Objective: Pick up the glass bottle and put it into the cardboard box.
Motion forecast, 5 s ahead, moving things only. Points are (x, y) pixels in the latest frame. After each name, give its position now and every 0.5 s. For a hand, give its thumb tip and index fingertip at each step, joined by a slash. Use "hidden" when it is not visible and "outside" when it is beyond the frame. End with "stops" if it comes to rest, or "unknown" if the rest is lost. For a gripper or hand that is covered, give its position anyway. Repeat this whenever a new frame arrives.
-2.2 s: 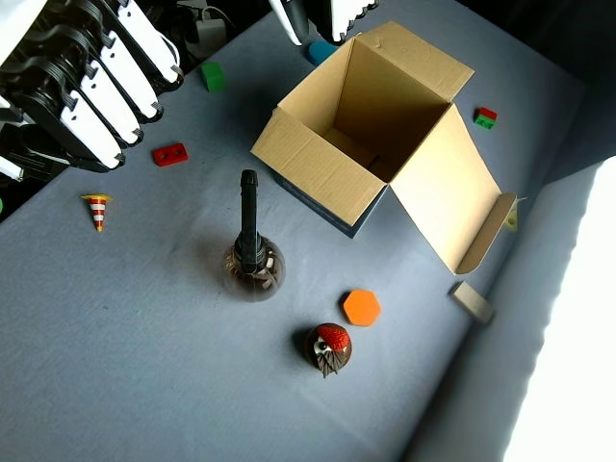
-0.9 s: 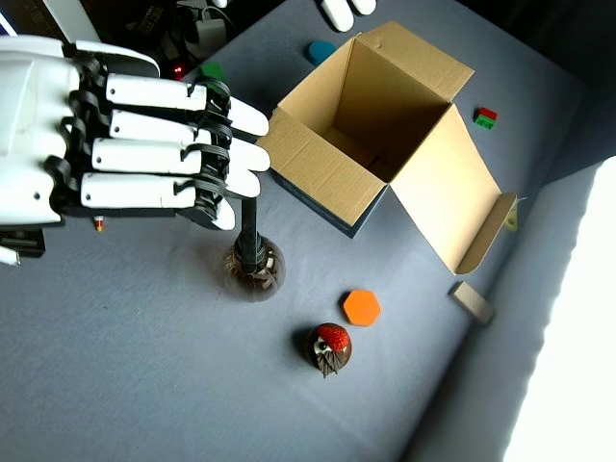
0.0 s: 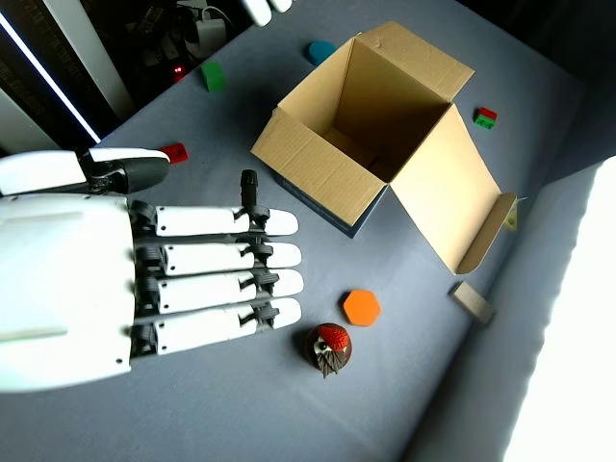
left robot hand: (165, 166)/(293, 223) (190, 166)/(311, 214) (195, 198)/(325, 220) (200, 231)/(339, 226) (212, 232)/(342, 224) (213, 231)/(339, 226) (215, 230)/(334, 230) (219, 229)/(332, 234) (222, 222)/(333, 228) (223, 225)/(318, 231) (221, 229)/(284, 239)
right robot hand: (154, 0)/(262, 21) (133, 5)/(241, 36) (138, 12)/(244, 37) (143, 18)/(247, 38) (138, 31)/(240, 55) (139, 40)/(241, 64) (148, 46)/(248, 67) (159, 54)/(255, 72) (161, 56)/(255, 74) (164, 57)/(257, 75) (167, 58)/(259, 74)

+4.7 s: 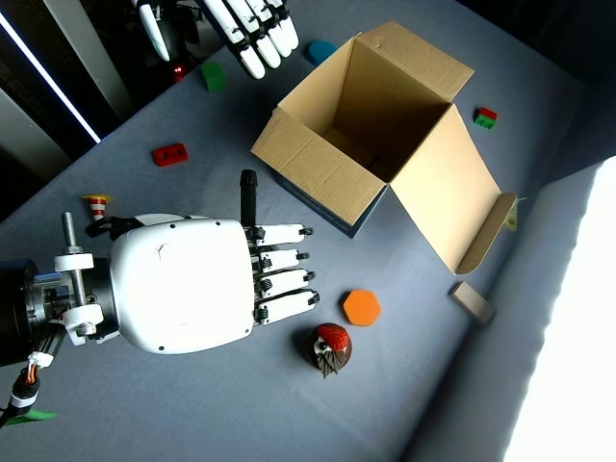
glass spray bottle with black nozzle: (251, 250) (239, 248) (238, 223) (236, 198) (257, 169) (308, 135) (360, 101) (370, 98) (369, 102) (368, 107) (359, 105)
left robot hand: (223, 229)/(302, 236) (219, 228)/(272, 241) (205, 187)/(265, 194) (191, 145)/(257, 148) (212, 108)/(281, 107) (284, 76)/(352, 74) (356, 45)/(424, 40) (367, 42)/(430, 38) (362, 47)/(421, 43) (357, 52)/(411, 49) (349, 59)/(396, 54)

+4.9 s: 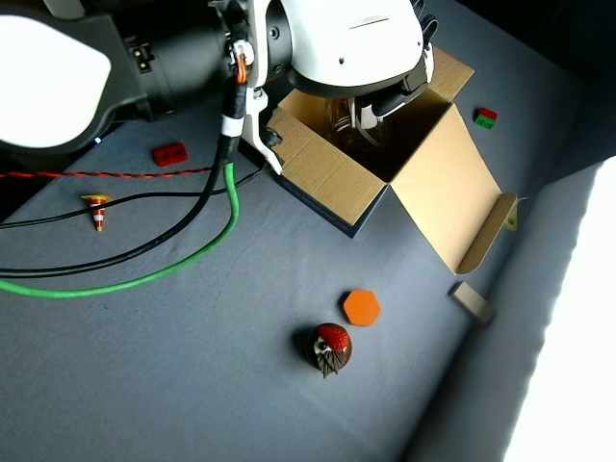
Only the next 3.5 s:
left robot hand: (348, 58)/(395, 53) (351, 63)/(400, 58) (348, 58)/(406, 53) (337, 56)/(398, 50) (325, 55)/(389, 47) (313, 53)/(380, 43) (241, 80)/(303, 86) (183, 101)/(241, 120)

